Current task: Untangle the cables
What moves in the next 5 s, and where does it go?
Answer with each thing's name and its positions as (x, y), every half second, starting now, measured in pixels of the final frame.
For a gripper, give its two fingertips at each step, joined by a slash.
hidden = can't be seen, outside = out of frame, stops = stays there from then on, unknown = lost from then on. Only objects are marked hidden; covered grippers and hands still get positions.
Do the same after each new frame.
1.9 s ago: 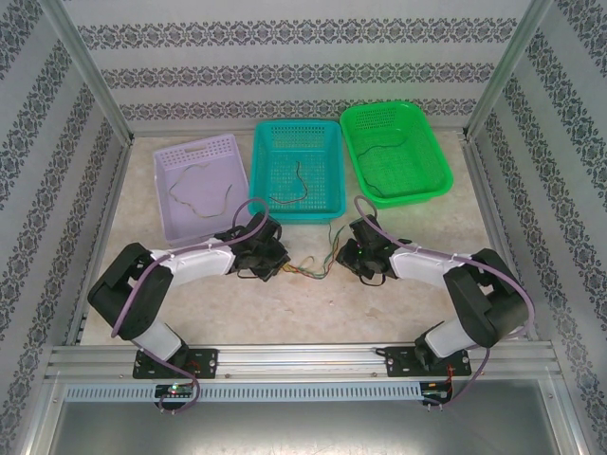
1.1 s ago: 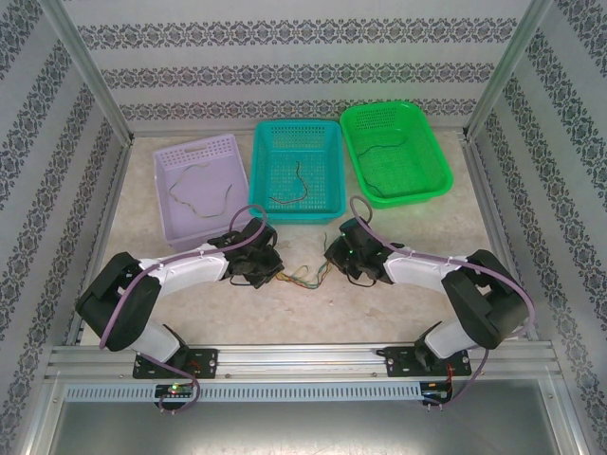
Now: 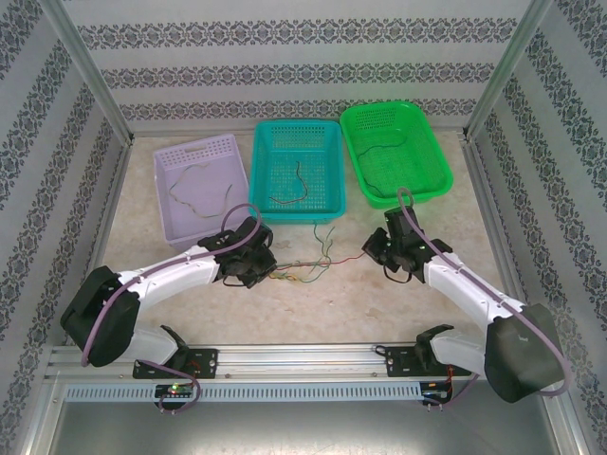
green cable: (307, 256) (318, 251) (320, 246) (296, 265) (299, 266) (304, 268) (307, 272) (328, 265) (375, 241) (422, 216) (420, 197)
red cable: (314, 264) (328, 252) (333, 246) (304, 269) (304, 270) (301, 277) (300, 281) (299, 281) (296, 276) (293, 271) (294, 269)
yellow-green cable: (303, 264) (312, 260) (313, 254) (283, 275) (286, 274) (288, 274) (288, 275) (287, 276) (283, 277) (279, 278) (276, 277)
yellow-green cable: (303, 268) (310, 264) (309, 258) (283, 278) (285, 276) (287, 275) (287, 276) (285, 277) (281, 278) stops
robot's left gripper: (270, 270)/(271, 269) (276, 263)/(277, 262) (277, 260)/(278, 259) (249, 285)/(251, 284) (255, 277)/(256, 276) (258, 270)/(260, 270) (259, 272)/(260, 271) (257, 273)/(258, 272) (247, 276)/(248, 275) (242, 277)/(243, 277) (242, 271)/(259, 262)
robot's right gripper: (369, 247)/(369, 248) (392, 231)/(393, 232) (403, 221)/(404, 221) (409, 206)/(409, 207) (340, 258)/(352, 264) (322, 267)/(329, 270) (322, 275)/(330, 278) (333, 274)/(334, 274) (388, 246)/(389, 246) (427, 226)/(428, 227) (441, 198)/(442, 199)

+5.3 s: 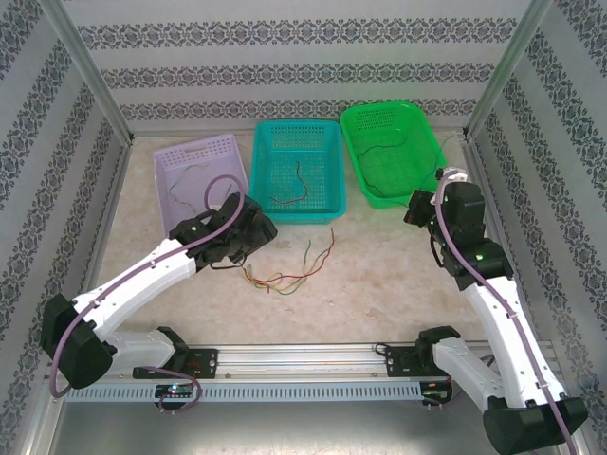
green cable: (419, 185) (390, 167) (370, 167) (367, 158) (399, 136) (409, 135) (388, 154) (372, 169) stops
yellow-green cable: (275, 277) (275, 277) (275, 277) (275, 277) (275, 277) (275, 277) (275, 277) (275, 277) (275, 277) (279, 274) (285, 270)
robot's left gripper: (248, 246)/(269, 232) (266, 208)/(284, 189) (287, 202)/(289, 198) (283, 215)/(283, 215) (282, 230)/(280, 209) (269, 217)/(269, 194) (264, 210)/(271, 189) (252, 225)/(262, 204) (236, 286)/(248, 267) (245, 285)/(254, 272) (254, 275)/(255, 274)
robot's right gripper: (417, 194)/(418, 194) (381, 182)/(382, 182) (343, 182)/(344, 181) (340, 168)/(340, 168) (370, 127)/(371, 127) (428, 136)/(428, 136) (414, 138)/(414, 144) (423, 128)/(423, 153) (351, 212)/(365, 221) (344, 258)/(355, 269) (339, 259)/(350, 271)

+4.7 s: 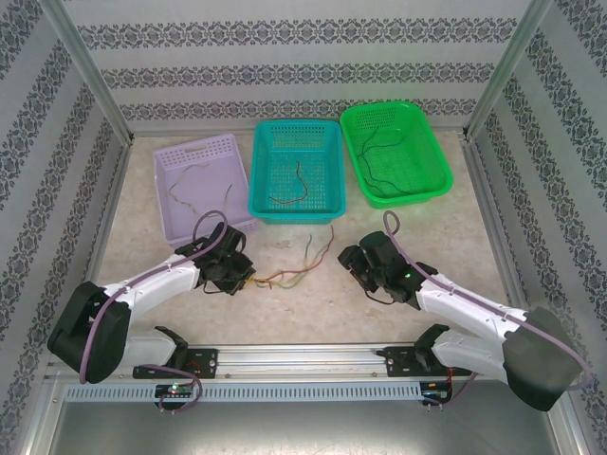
red cable: (297, 265) (299, 264) (303, 264) (312, 261) (362, 250) (364, 227) (365, 204) (364, 192) (362, 188) (363, 185) (368, 185)
yellow-green cable: (284, 272) (286, 268) (288, 274) (294, 275) (335, 270) stops
yellow-green cable: (282, 274) (285, 271) (287, 274) (293, 279) (284, 280) (282, 278) stops
robot's left gripper: (249, 279)/(251, 276) (257, 275)/(257, 274) (263, 274)/(263, 274) (260, 276)/(260, 276) (252, 278)/(253, 278) (249, 272)/(249, 272) (257, 241)/(274, 230) (308, 240)/(327, 236) (312, 236)/(325, 234) (316, 239)/(316, 239) (328, 278)/(328, 278)
robot's right gripper: (343, 258)/(353, 270) (334, 258)/(344, 271) (322, 258)/(328, 267) (341, 251)/(341, 251) (389, 245)/(390, 246) (392, 225)/(393, 225) (392, 198)/(393, 199) (382, 167)/(383, 168) (379, 171)/(379, 171) (391, 163)/(391, 164) (388, 140)/(389, 141)

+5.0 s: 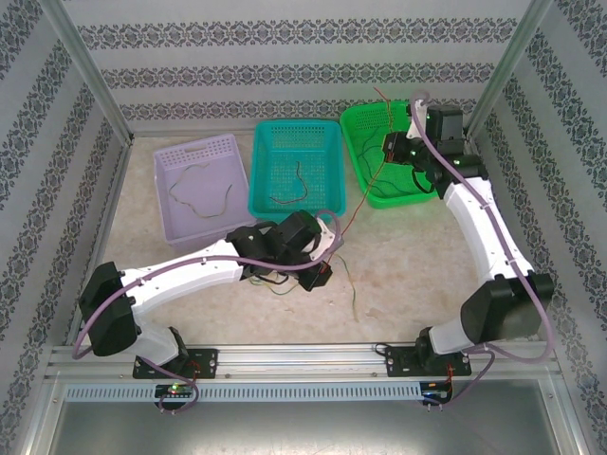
red cable: (368, 185) (348, 169) (328, 153) (315, 156) (309, 169) (306, 173) (307, 169) stops
robot's left gripper: (328, 278)/(328, 278) (304, 269)/(317, 280) (219, 226)/(246, 224) (205, 242)/(230, 235) (206, 243)/(230, 236) (207, 243)/(232, 236) (210, 244)/(234, 237) (218, 276)/(237, 260) (229, 296)/(238, 276) (232, 281)/(237, 268) (228, 273)/(236, 256)
robot's right gripper: (389, 141)/(389, 141) (384, 126)/(385, 126) (359, 105)/(359, 105) (328, 130)/(329, 130) (318, 161)/(319, 161) (311, 171)/(324, 170) (318, 146)/(335, 145) (345, 183)/(359, 187) (332, 256)/(343, 266) (329, 252)/(338, 266) (330, 248)/(336, 263)

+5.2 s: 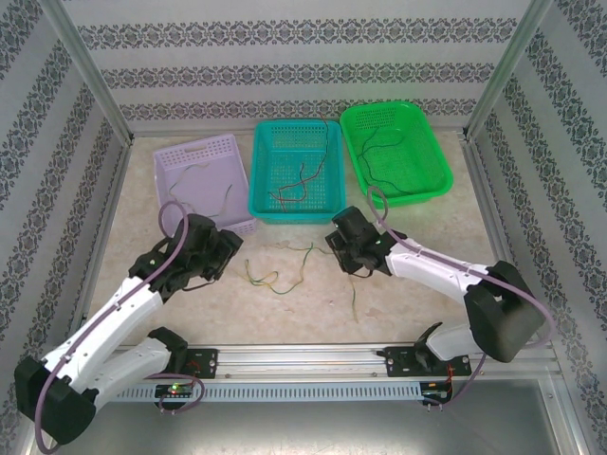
yellow-green cable: (335, 268) (335, 268) (335, 268) (332, 263) (325, 226) (298, 188) (274, 196) (242, 197) (208, 186) (208, 185) (207, 181)
robot's left gripper: (228, 260)/(239, 244) (244, 247)/(257, 236) (244, 240)/(258, 229) (241, 239)/(254, 227) (252, 223)/(263, 212) (277, 221)/(290, 215) (281, 218)/(284, 218) (251, 211)/(251, 211) (222, 196)/(223, 196) (200, 187)/(219, 183) (225, 280)/(240, 269)
robot's right gripper: (332, 243)/(340, 257) (338, 263)/(352, 260) (336, 264)/(346, 259) (340, 262)/(341, 262) (344, 221)/(345, 220) (297, 179)/(298, 179) (284, 187)/(285, 187) (301, 176)/(315, 177) (318, 188)/(333, 189) (326, 202)/(341, 202) (322, 244)/(336, 243)

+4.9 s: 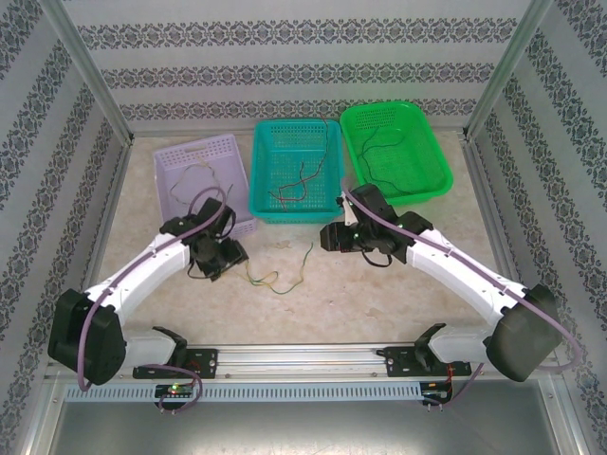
yellow-green cable: (279, 277) (279, 277) (285, 266) (291, 221) (296, 214) (297, 207) (302, 203) (314, 209) (317, 212) stops
robot's left gripper: (226, 270)/(242, 260) (233, 277)/(239, 271) (247, 253)/(247, 253) (260, 207)/(260, 207) (258, 199)/(258, 199) (263, 193)/(263, 193) (265, 188)/(265, 188) (282, 182)/(282, 182) (287, 186)/(287, 186) (287, 183)/(290, 182) (293, 175)/(308, 171)
robot's right gripper: (324, 239)/(338, 239) (315, 254)/(329, 253) (313, 254)/(327, 253) (305, 228)/(318, 227) (339, 208)/(352, 216) (329, 212)/(341, 224) (318, 199)/(332, 203) (320, 195)/(332, 192) (316, 209)/(323, 206) (321, 211)/(322, 211) (327, 211)/(328, 211)

